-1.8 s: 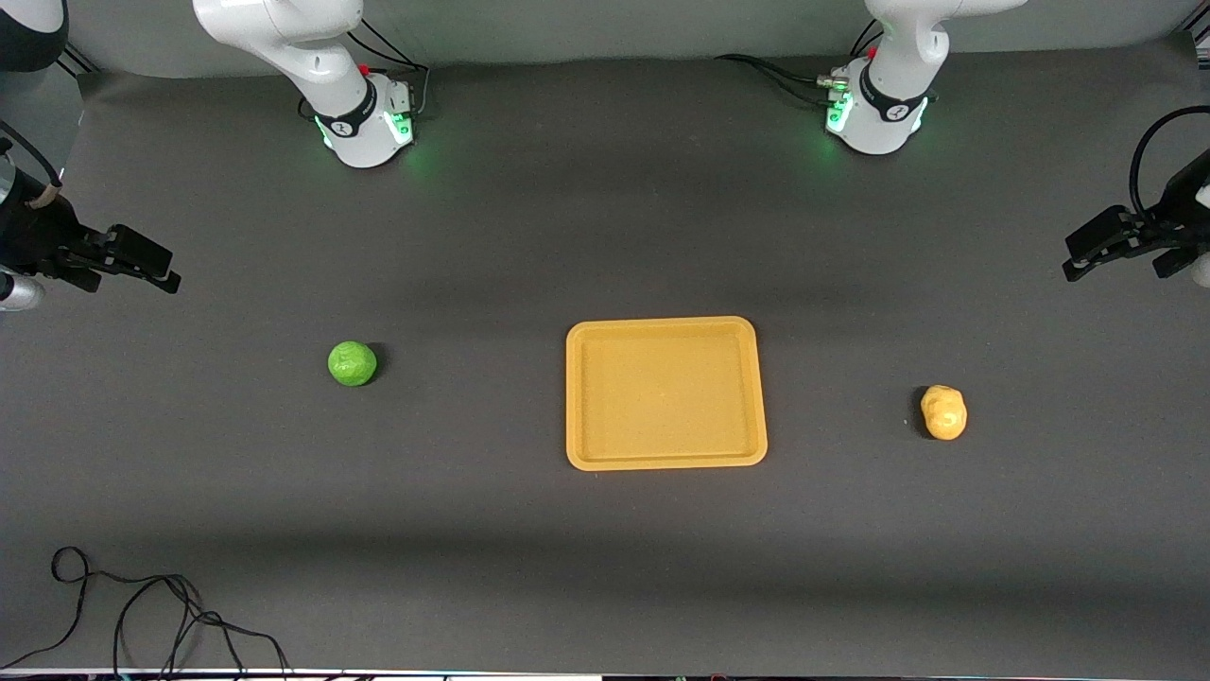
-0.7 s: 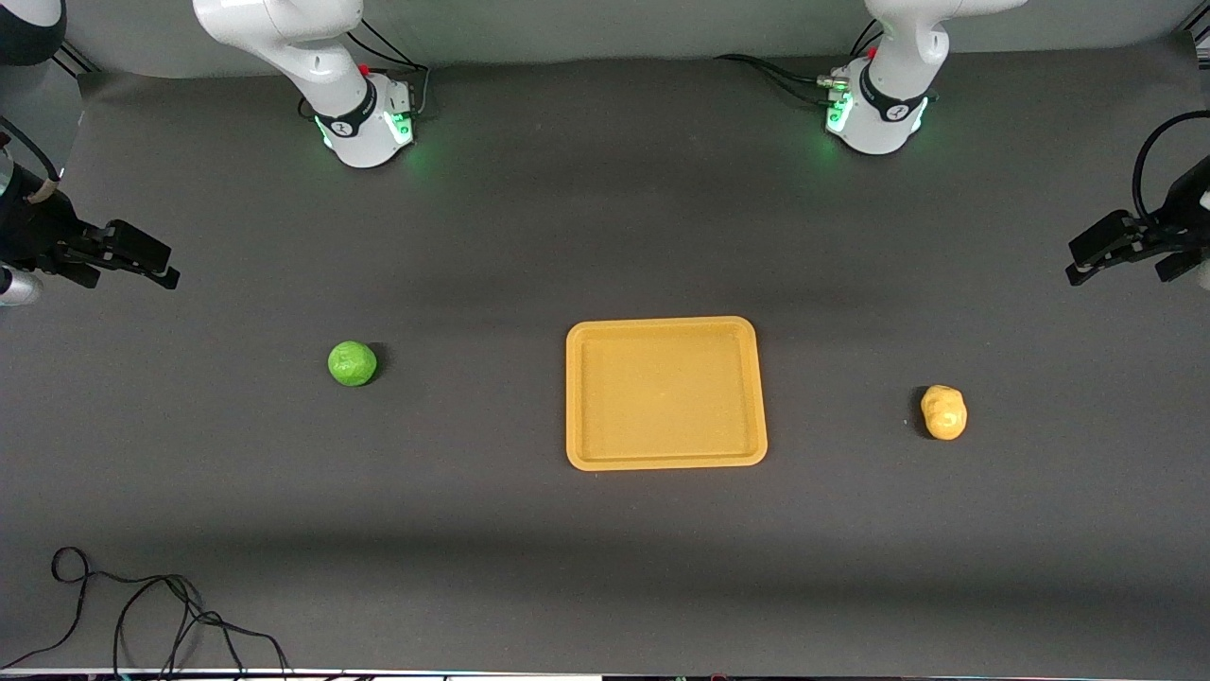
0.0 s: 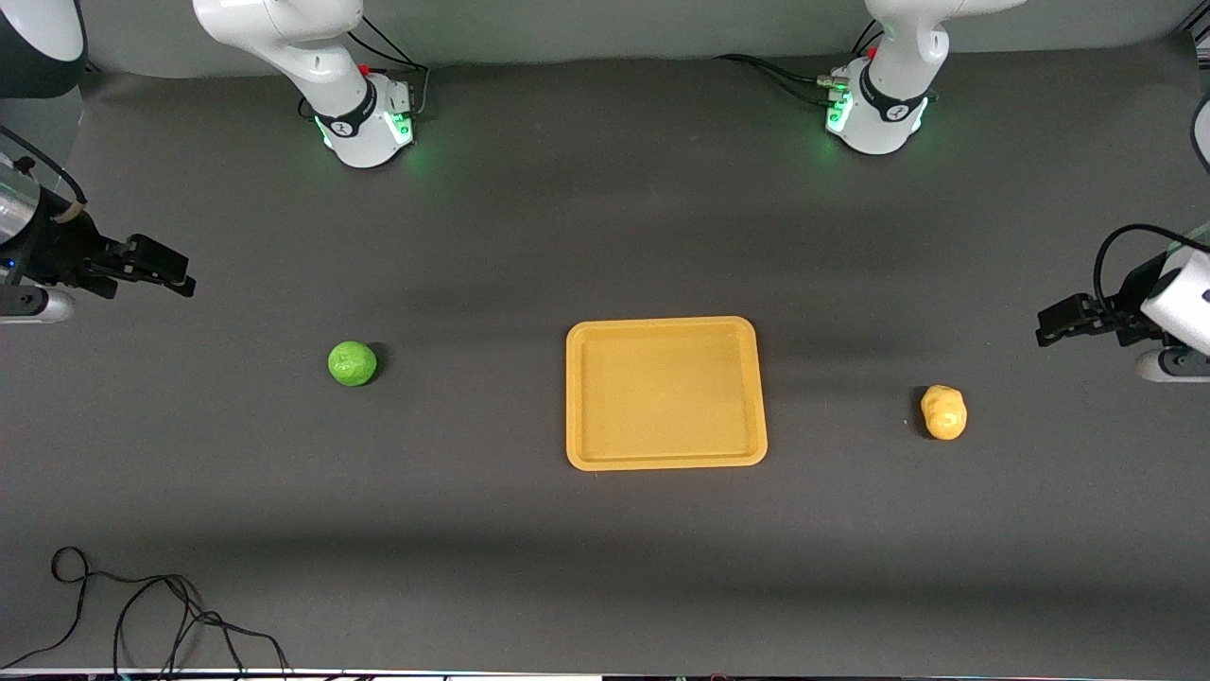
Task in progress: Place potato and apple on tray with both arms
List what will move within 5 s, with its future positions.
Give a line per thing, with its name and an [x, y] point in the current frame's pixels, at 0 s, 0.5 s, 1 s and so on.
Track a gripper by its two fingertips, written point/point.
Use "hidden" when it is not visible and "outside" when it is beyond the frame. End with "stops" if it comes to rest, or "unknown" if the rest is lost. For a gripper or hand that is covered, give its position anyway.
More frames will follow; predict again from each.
green apple: [352, 363] [352, 363] [352, 363] [352, 363] [352, 363] [352, 363] [352, 363] [345, 360] [362, 357] [418, 363] [462, 371]
yellow potato: [943, 412] [943, 412] [943, 412] [943, 412] [931, 395] [917, 377] [883, 359] [802, 350] hidden hidden hidden
robot's left gripper: [1043, 340]/[1118, 339] [999, 381]/[1063, 381] [948, 399]/[1002, 399] [925, 404]/[975, 405] [931, 410]/[965, 411] [956, 393]/[995, 394] [860, 341]/[903, 339] [753, 345]/[791, 343] [724, 363]/[759, 362] [709, 367]/[743, 366] [702, 369]/[744, 368]
robot's right gripper: [119, 292]/[191, 291] [180, 332]/[245, 329] [254, 352]/[311, 348] [286, 352]/[339, 348] [307, 363]/[356, 360] [320, 362]/[368, 359] [330, 365]/[367, 363] [322, 361]/[362, 358] [330, 359]/[374, 352] [403, 357]/[450, 354] [469, 368]/[514, 365]

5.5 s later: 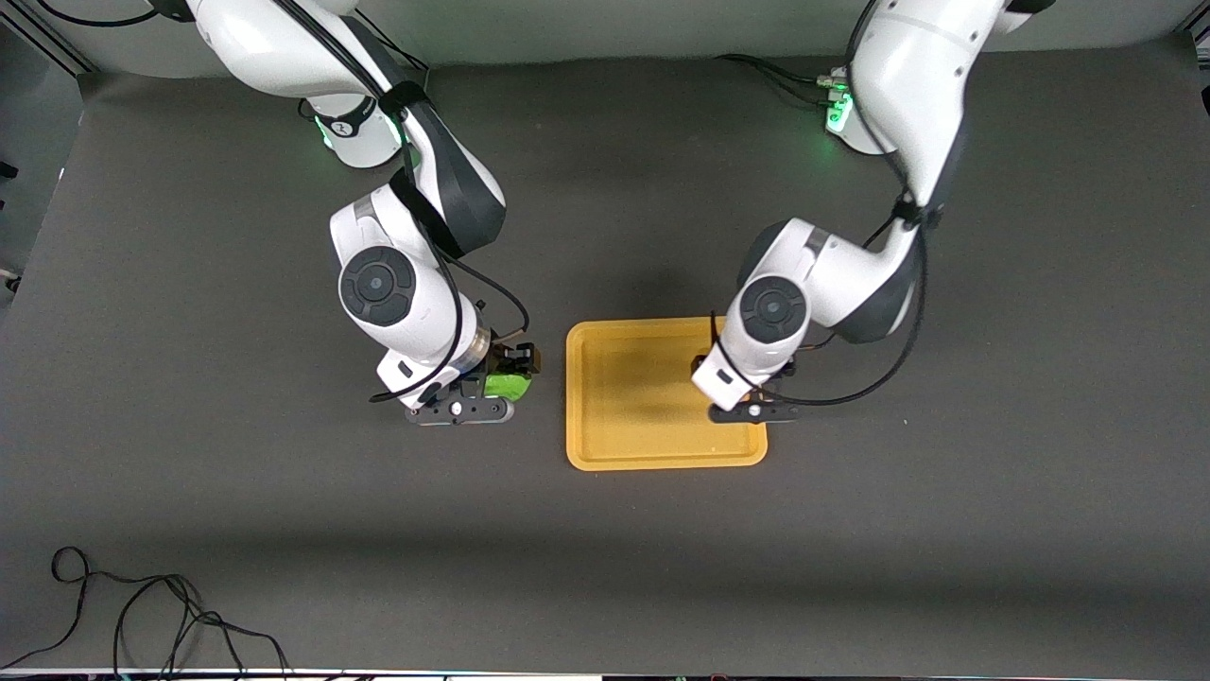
green apple: [505, 378] [564, 389] [623, 399] [649, 386] [652, 379] [643, 384] stops
robot's left gripper: [712, 377]/[766, 374] [871, 352]/[940, 346] [970, 293]/[1046, 292] [1018, 271]/[1095, 272] [1034, 259]/[1112, 262] [1032, 265]/[1110, 268] [1034, 273]/[1111, 274] [1046, 275]/[1127, 275] [1053, 262]/[1136, 262] stops
robot's right gripper: [480, 375]/[525, 373] [523, 375]/[567, 374] [603, 394]/[644, 396] [633, 380]/[672, 380] [621, 381]/[660, 383] [617, 380]/[658, 382] [604, 383]/[656, 387] [505, 372]/[569, 378] [348, 371]/[412, 380] [201, 330]/[269, 337] [132, 302]/[198, 309]

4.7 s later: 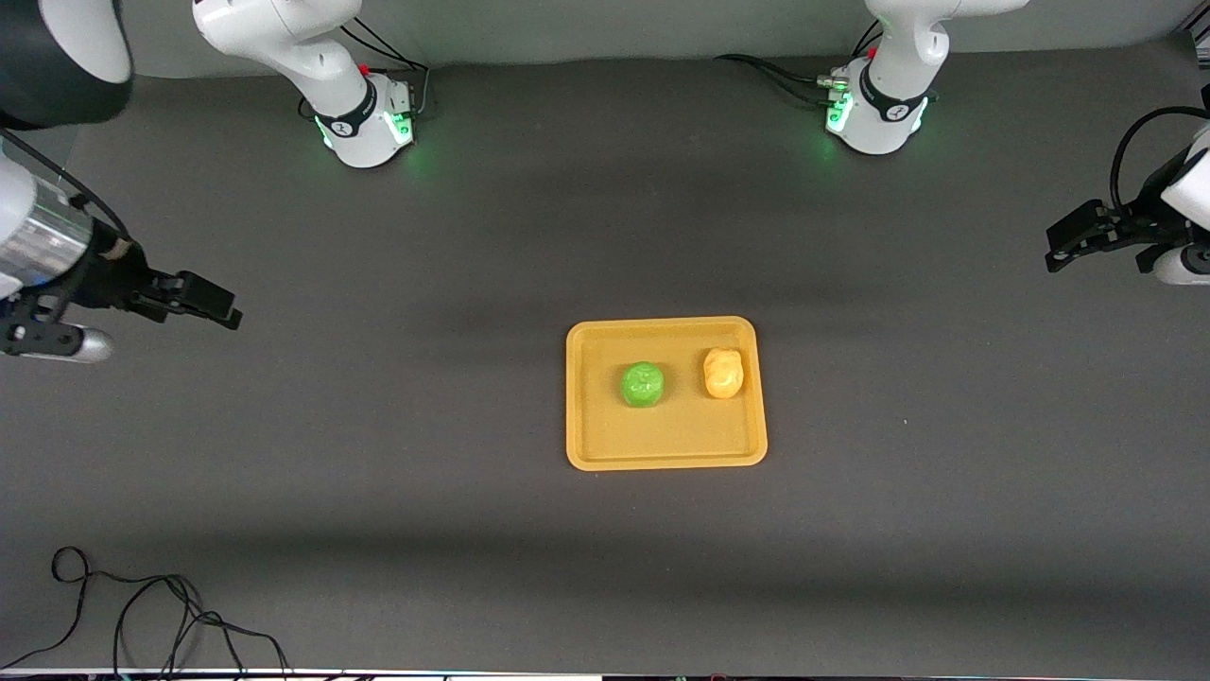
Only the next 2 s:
robot's right gripper: [167, 315]/[233, 321] [125, 291]/[192, 296] [150, 285]/[224, 287] stops

